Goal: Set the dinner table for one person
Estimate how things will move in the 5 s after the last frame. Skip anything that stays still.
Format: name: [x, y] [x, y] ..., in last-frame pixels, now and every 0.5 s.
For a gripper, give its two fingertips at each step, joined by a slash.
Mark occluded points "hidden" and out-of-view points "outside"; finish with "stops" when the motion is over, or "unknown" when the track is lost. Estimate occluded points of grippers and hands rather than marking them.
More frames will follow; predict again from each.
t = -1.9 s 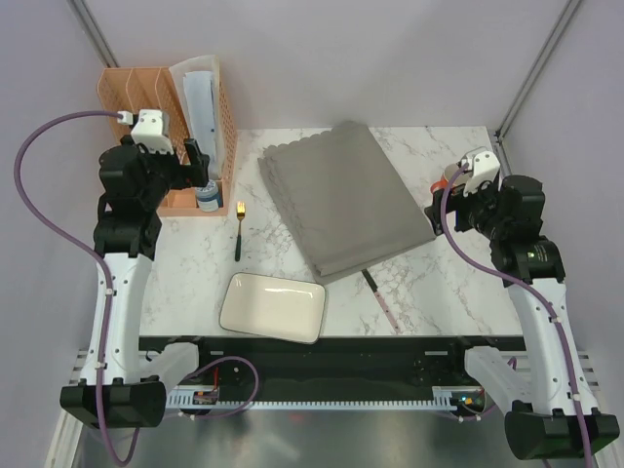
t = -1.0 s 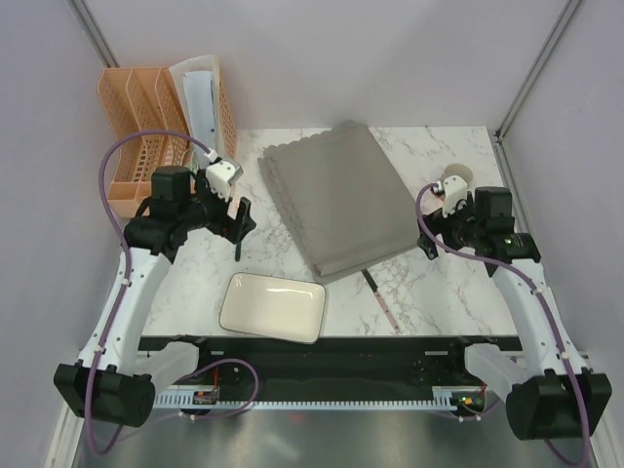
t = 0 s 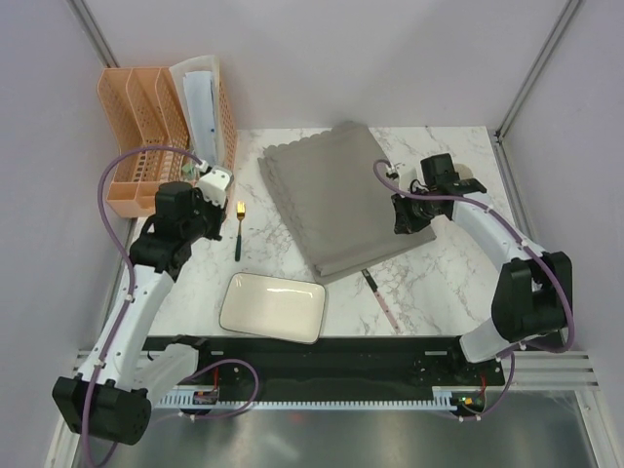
orange mug: [452, 184] hidden [452, 184] hidden [452, 184] [452, 184] [452, 184] [453, 184] [453, 185] [460, 186] [467, 189]
robot's left gripper: [224, 214]/[225, 214] [190, 214]/[225, 228] [204, 237]/[233, 254] [200, 229]/[231, 246] [194, 227]/[227, 245] [197, 234]/[229, 252] [195, 236]/[227, 254] [196, 244]/[228, 262] [197, 247]/[228, 265] stops
robot's right gripper: [395, 231]/[400, 229] [419, 251]/[448, 233] [404, 240]/[427, 225] [417, 222]/[435, 213] [437, 166]/[455, 160] [438, 182]/[456, 178] [443, 173]/[443, 173] [444, 171]/[444, 171] [436, 185]/[445, 183] [452, 186]/[463, 183] [458, 186]/[461, 186]

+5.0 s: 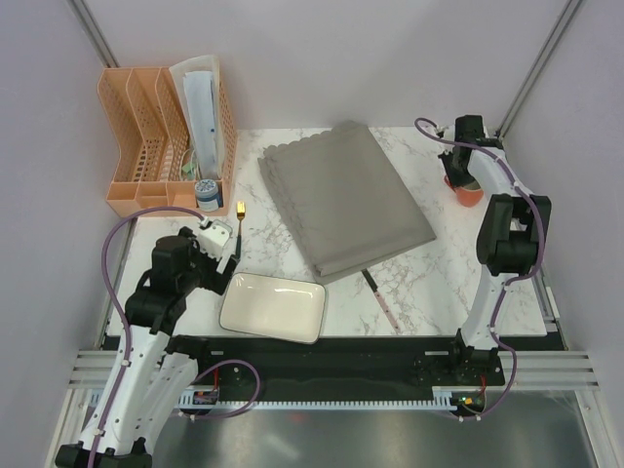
orange mug: [467, 189] [462, 173] [453, 153] [455, 162] [471, 186] [489, 195] [486, 207] stops
robot's left gripper: [198, 251]/[229, 269] [198, 253]/[228, 270] [197, 256]/[227, 273] [197, 256]/[227, 272] [197, 255]/[227, 272] [196, 255]/[227, 272] [197, 255]/[228, 272] [198, 256]/[228, 272] [198, 255]/[228, 272] [165, 218]/[203, 229] [154, 242]/[193, 251]
robot's right gripper: [459, 187]/[459, 187] [457, 173]/[457, 173] [447, 147]/[447, 147] [447, 154]/[447, 154] [465, 175]/[465, 175] [478, 193]/[478, 193] [477, 203]/[477, 203] [474, 191]/[493, 188] [450, 203]/[482, 191] [402, 246]/[422, 234] [363, 240]/[381, 226]

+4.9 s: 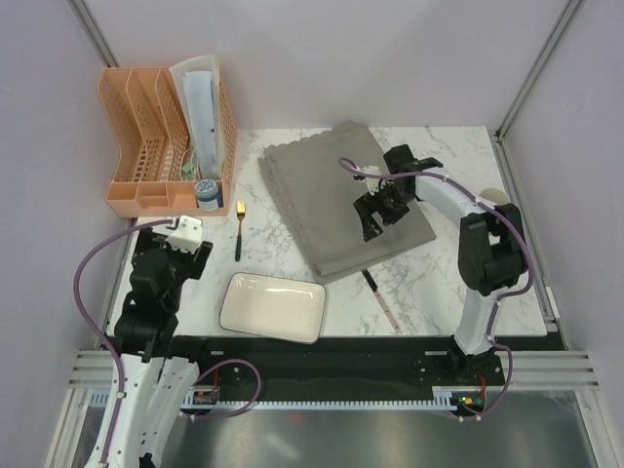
robot's left gripper: [152, 237]/[191, 246] [159, 248]/[196, 258] [189, 236]/[221, 253] [244, 205]/[267, 225] [272, 174]/[293, 190] [281, 180]/[300, 195] [277, 192]/[297, 207] [266, 225]/[285, 241] [275, 234]/[293, 252] [266, 215]/[287, 234] [267, 205]/[287, 225]
robot's right gripper: [367, 238]/[385, 224] [371, 251]/[390, 235] [375, 250]/[396, 234] [375, 250]/[396, 234] [375, 250]/[395, 234] [375, 251]/[396, 234] [383, 238]/[405, 224] [380, 217]/[402, 204] [375, 203]/[397, 191] [387, 222]/[410, 208] [394, 234]/[417, 219]

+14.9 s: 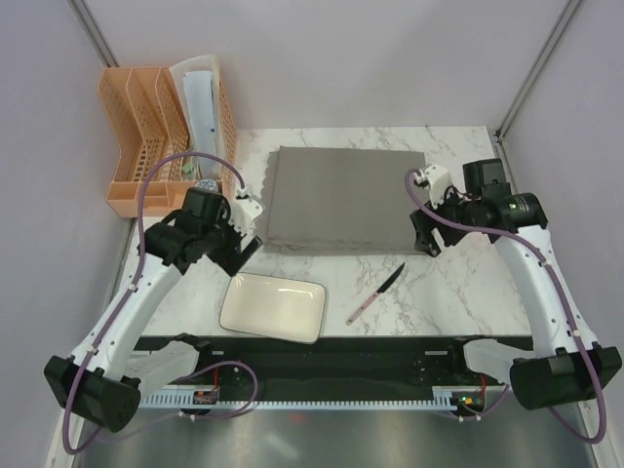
cream rectangular plate: [273, 307] [273, 307] [273, 307] [272, 308] [270, 309] [269, 311] [270, 314] [272, 317] [290, 283] [308, 249] [330, 219]
robot's left gripper: [220, 236]/[244, 261] [218, 283]/[238, 307] [218, 293]/[238, 315] [225, 289]/[245, 309] [226, 284]/[246, 303] [226, 285]/[244, 301] [235, 289]/[235, 289] [235, 288]/[235, 288] [244, 264]/[244, 264] [266, 222]/[266, 222] [292, 188]/[292, 188]
robot's right gripper: [415, 246]/[436, 227] [384, 283]/[395, 264] [347, 296]/[354, 279] [328, 299]/[333, 288] [323, 311]/[327, 303] [316, 310]/[322, 304] [315, 305]/[315, 305] [316, 305]/[316, 305] [327, 283]/[327, 283] [348, 248]/[348, 248] [374, 213]/[374, 213]

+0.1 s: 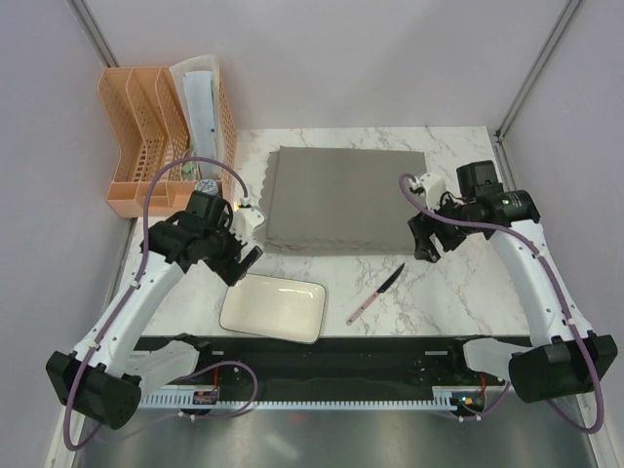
cream rectangular plate: [273, 307] [273, 307] [273, 307] [271, 308] [270, 310] [270, 312] [270, 315] [275, 312] [293, 278] [311, 244] [334, 216]
robot's left gripper: [220, 249]/[243, 274] [218, 286]/[238, 309] [218, 294]/[239, 315] [225, 289]/[246, 309] [226, 285]/[246, 303] [226, 286]/[244, 301] [235, 289]/[235, 289] [236, 288]/[236, 288] [246, 261]/[246, 261] [271, 213]/[271, 213] [295, 189]/[295, 189]
robot's right gripper: [415, 255]/[435, 237] [378, 283]/[388, 264] [345, 297]/[352, 281] [327, 302]/[331, 291] [322, 311]/[326, 303] [316, 310]/[321, 304] [315, 306]/[315, 306] [317, 303]/[317, 303] [329, 281]/[329, 281] [352, 241]/[352, 241] [377, 211]/[377, 211]

